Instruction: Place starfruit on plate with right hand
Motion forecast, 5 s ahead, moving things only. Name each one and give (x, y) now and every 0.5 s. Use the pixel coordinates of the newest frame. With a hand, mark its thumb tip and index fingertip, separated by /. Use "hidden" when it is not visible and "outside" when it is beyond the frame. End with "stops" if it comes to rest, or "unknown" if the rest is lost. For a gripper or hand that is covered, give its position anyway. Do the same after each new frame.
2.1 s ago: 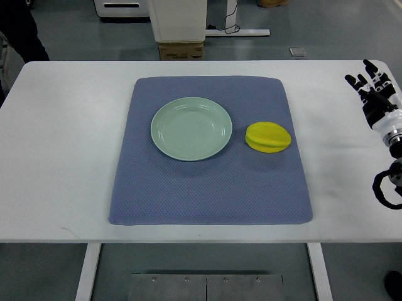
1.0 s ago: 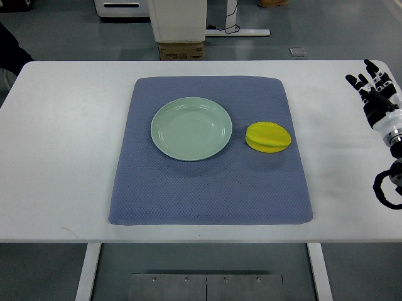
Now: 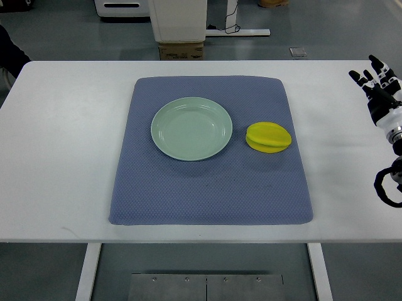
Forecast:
right robot hand: (350, 72)/(370, 56) (356, 66)/(376, 49) (335, 81)/(354, 59) (301, 115)/(316, 81) (284, 134)/(295, 96) (271, 143)/(279, 104) (257, 152)/(262, 113) (250, 152)/(253, 113) (251, 155)/(254, 117) (253, 152)/(257, 117) (254, 148)/(256, 118)

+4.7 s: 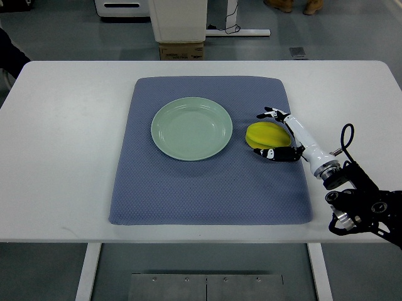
yellow starfruit: (268, 137) (266, 138) (266, 135) (275, 114) (285, 83) (238, 92) (216, 103) (217, 110) (214, 118) (210, 125) (210, 125)
right robot hand: (254, 150)/(257, 117) (254, 147)/(256, 119) (256, 141)/(257, 117) (264, 120)/(267, 96) (274, 89)/(277, 64) (228, 99)/(229, 74) (207, 110)/(206, 86) (208, 118)/(207, 94) (206, 126)/(204, 101) (203, 139)/(199, 103) (203, 139)/(199, 102)

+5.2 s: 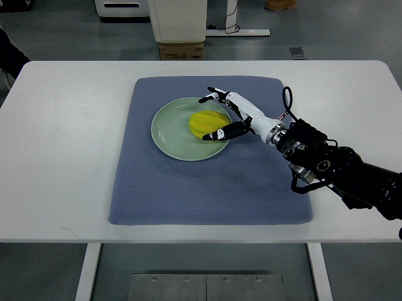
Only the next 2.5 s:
right robot hand: (203, 138)/(199, 102) (203, 136)/(199, 100) (201, 122)/(200, 85) (229, 85)/(236, 50) (308, 57)/(323, 31) (368, 58)/(386, 42)

